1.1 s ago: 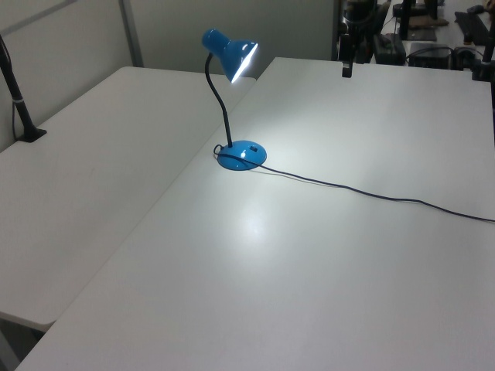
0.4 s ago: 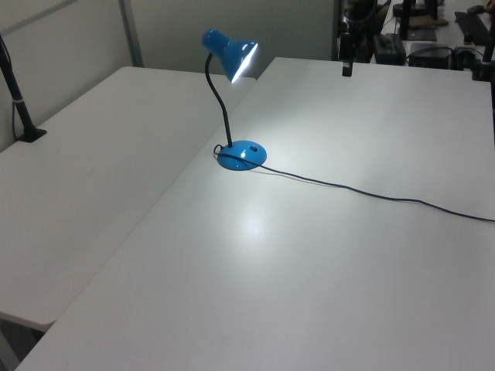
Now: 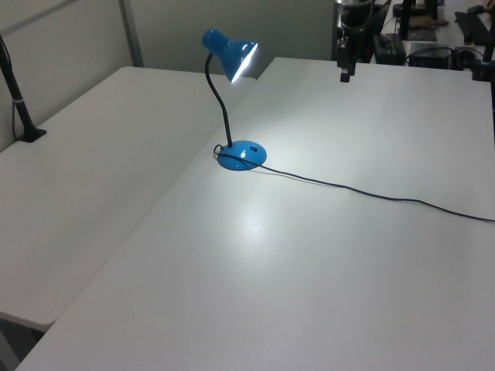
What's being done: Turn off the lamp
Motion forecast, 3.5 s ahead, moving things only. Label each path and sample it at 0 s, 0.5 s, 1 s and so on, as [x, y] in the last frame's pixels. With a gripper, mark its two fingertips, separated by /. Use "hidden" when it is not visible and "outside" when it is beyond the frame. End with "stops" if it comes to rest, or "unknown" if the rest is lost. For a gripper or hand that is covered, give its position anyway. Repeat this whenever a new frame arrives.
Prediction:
gripper: [350, 74]/[344, 81] [308, 99]/[308, 99] [272, 125]/[272, 125] [260, 139]/[260, 139] [254, 148]/[254, 148] [254, 149]/[254, 149] [272, 140]/[271, 140] [333, 96]/[331, 98]

